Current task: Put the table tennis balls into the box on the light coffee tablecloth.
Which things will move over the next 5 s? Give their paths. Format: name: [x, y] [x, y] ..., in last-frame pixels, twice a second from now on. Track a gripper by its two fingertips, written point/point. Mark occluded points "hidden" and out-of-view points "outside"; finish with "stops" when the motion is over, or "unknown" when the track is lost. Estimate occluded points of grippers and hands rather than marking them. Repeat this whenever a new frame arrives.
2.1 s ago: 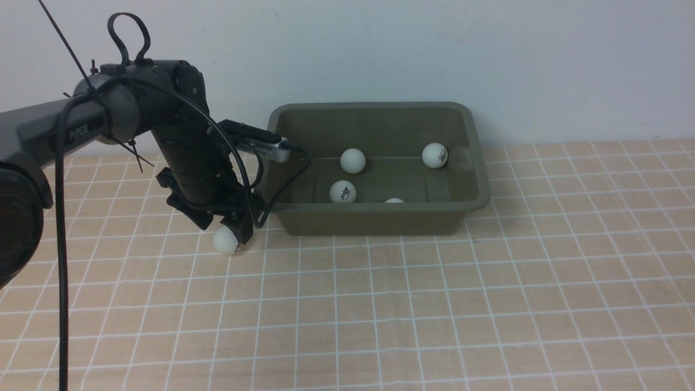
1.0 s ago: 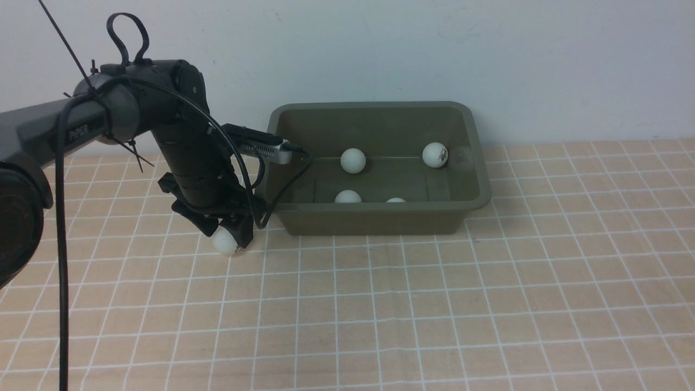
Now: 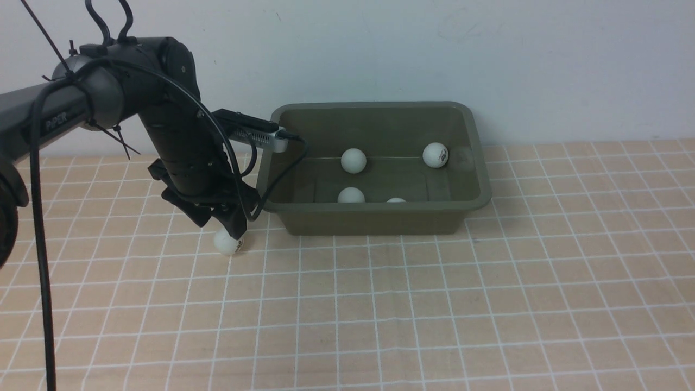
white table tennis ball: [227, 241] [227, 241] [227, 241] [227, 241] [227, 241] [227, 241] [227, 241] [227, 241] [210, 231] [221, 189] [311, 124]
robot's left gripper: [209, 222]/[239, 233] [212, 216]/[242, 228] [215, 225]/[244, 237] [215, 223]/[243, 236] [214, 221]/[243, 233] [214, 221]/[243, 233] [216, 231]/[244, 244] [218, 236]/[242, 247] [204, 239]/[226, 250] [188, 188]/[216, 196] [299, 119]/[322, 120]

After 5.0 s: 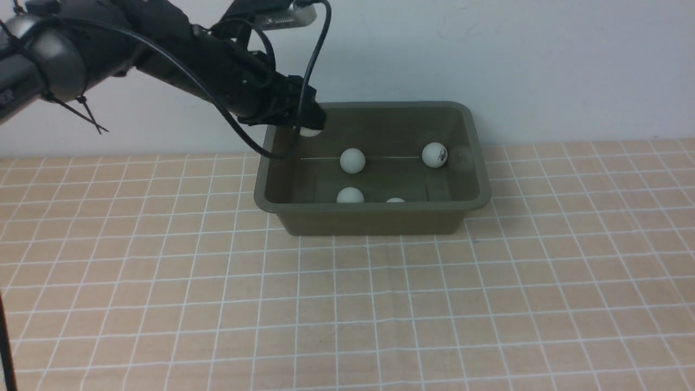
white table tennis ball: [311, 124] [331, 143] [330, 157] [329, 164] hidden hidden hidden [337, 213] stops
white table tennis ball: [351, 200] [351, 200] [351, 200] [367, 195] [402, 185] [427, 177] [435, 179] stops
robot's left gripper: [299, 119]/[322, 120] [324, 139]/[345, 140] [322, 149]/[341, 156] [318, 160]/[340, 169] [321, 131]/[340, 141] [239, 72]/[239, 72] [78, 91]/[78, 91] [41, 306]/[41, 306] [87, 345]/[87, 345] [90, 346]/[90, 346] [54, 366]/[54, 366]

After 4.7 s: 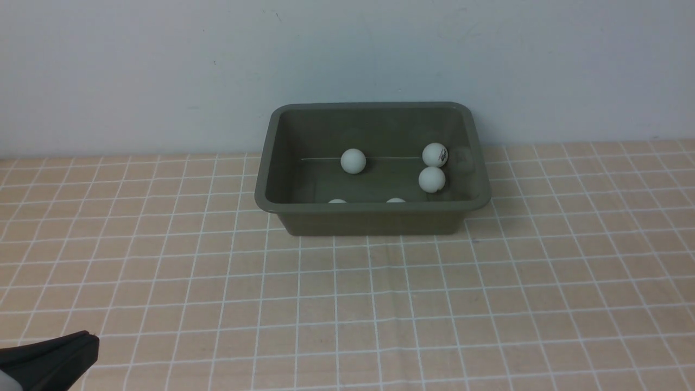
robot's left gripper: [90, 346]/[90, 346] [40, 380]/[40, 380] [32, 365]/[32, 365] outside stops

